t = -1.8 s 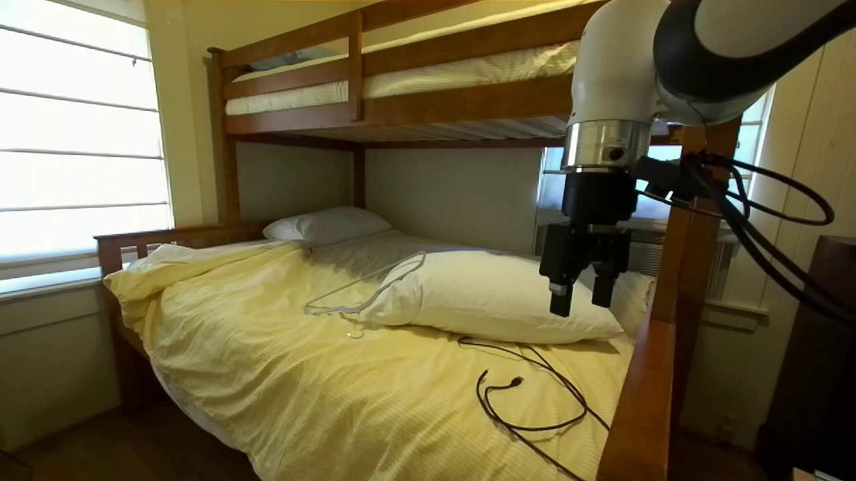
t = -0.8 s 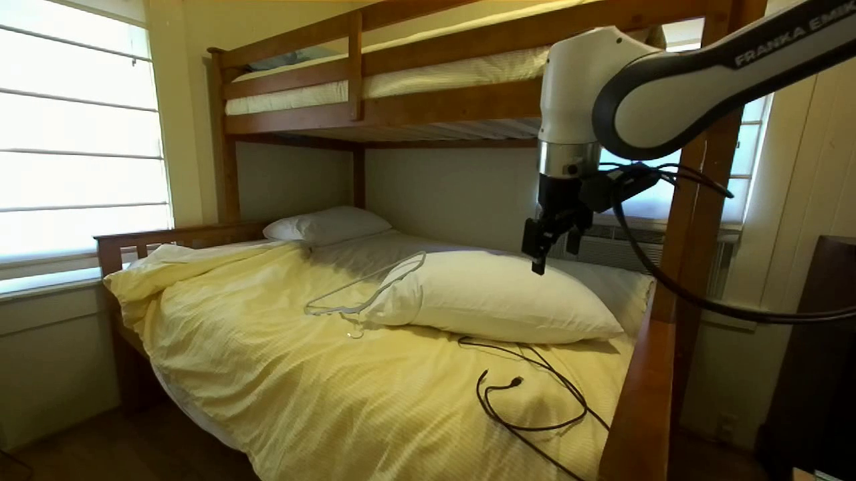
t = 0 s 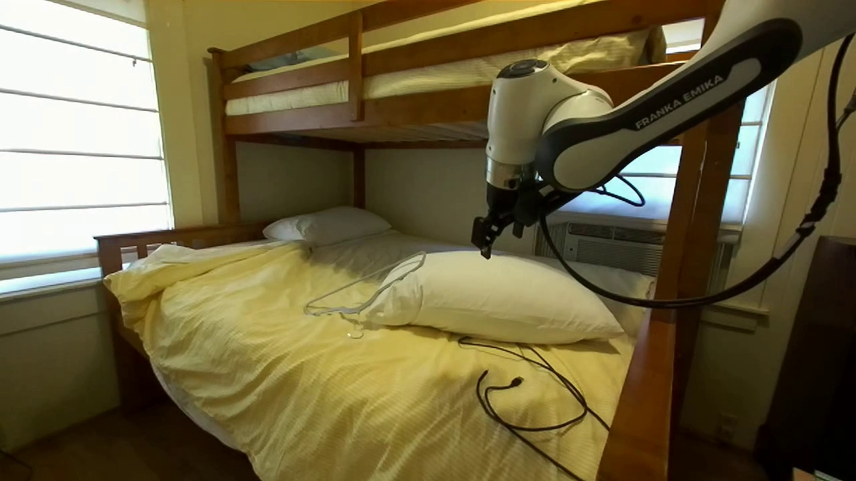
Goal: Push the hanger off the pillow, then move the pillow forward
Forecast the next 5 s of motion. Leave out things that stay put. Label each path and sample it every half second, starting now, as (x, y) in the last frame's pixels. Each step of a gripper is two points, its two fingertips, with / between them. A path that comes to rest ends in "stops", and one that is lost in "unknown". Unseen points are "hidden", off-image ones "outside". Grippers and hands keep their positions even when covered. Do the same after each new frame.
gripper: (516, 236)/(487, 255) (514, 230)/(488, 252) (478, 225)/(461, 249) (463, 224)/(444, 244) (467, 221)/(446, 239) (453, 227)/(429, 236) (439, 243)/(416, 245) (435, 250)/(413, 250) (436, 255)/(415, 256) (433, 258)/(413, 259) (426, 254)/(415, 254)

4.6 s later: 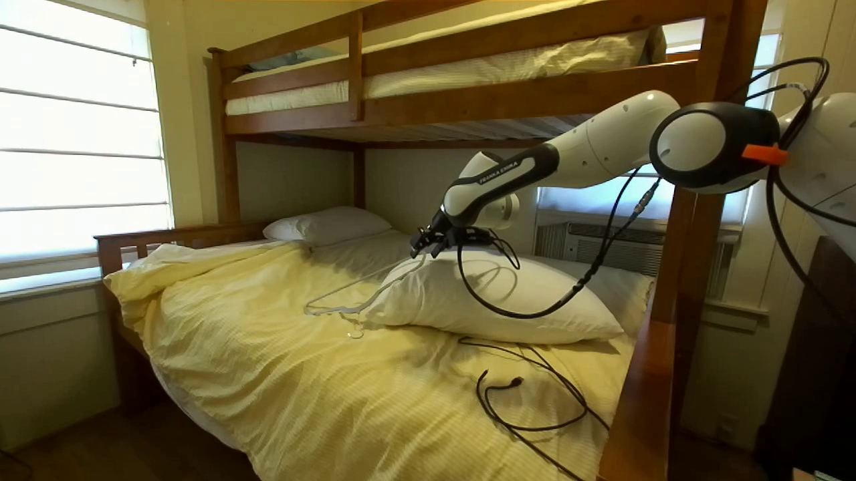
grey clothes hanger: (364, 295) (361, 295) (356, 297) (354, 297) (350, 298) stops
gripper: (433, 256)/(414, 257) (425, 256)/(413, 255) (423, 261)/(409, 260) (421, 264)/(406, 262) (419, 269)/(407, 268) (405, 270)/(395, 269) (395, 275)/(387, 275) (414, 269)/(401, 275) (427, 264)/(426, 265) (424, 268)/(423, 268) (416, 272)/(416, 272)

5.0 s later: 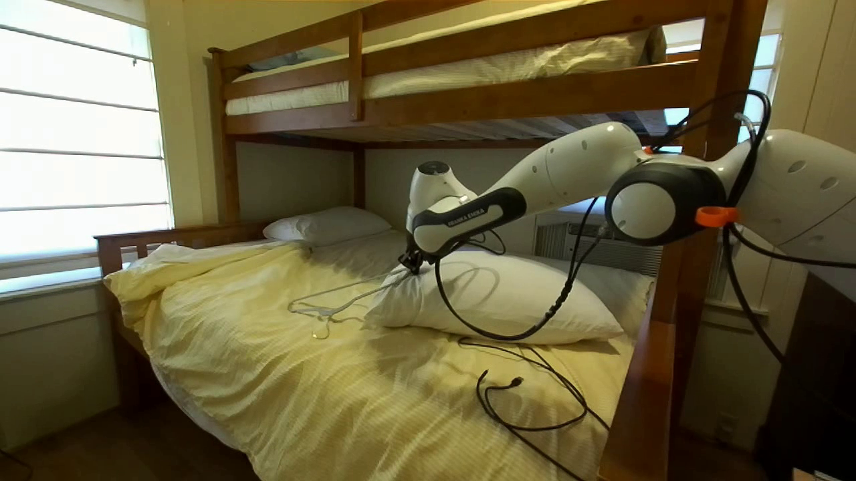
grey clothes hanger: (344, 299) (335, 296) (332, 297) (332, 299) (332, 301) (332, 301) (332, 301) (332, 301) (332, 301) (332, 303) (325, 309)
gripper: (416, 272)/(416, 272) (402, 269)/(402, 269) (397, 257)/(397, 257) (412, 248)/(412, 248) (407, 255)/(404, 257) (429, 247)/(418, 262) (429, 252)/(416, 277) (434, 268)/(425, 286) (424, 276)/(421, 282) (426, 282)/(426, 283) (433, 283)/(432, 284)

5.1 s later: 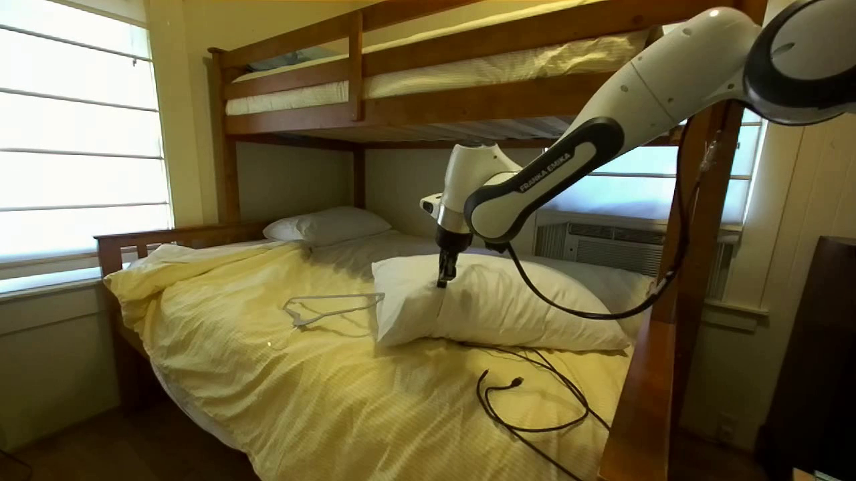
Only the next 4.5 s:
white pillow: (494, 303) (494, 306) (496, 312) (497, 318) (497, 323) (498, 328) (516, 342) (520, 350) stops
gripper: (442, 286)/(442, 286) (491, 285)/(491, 286) (530, 287)/(531, 287) (550, 309)/(550, 310) (559, 315)/(560, 315) (561, 316)/(562, 316) (614, 321)/(614, 322) (634, 299)/(653, 299) (636, 192)/(691, 200) (664, 144)/(733, 157)

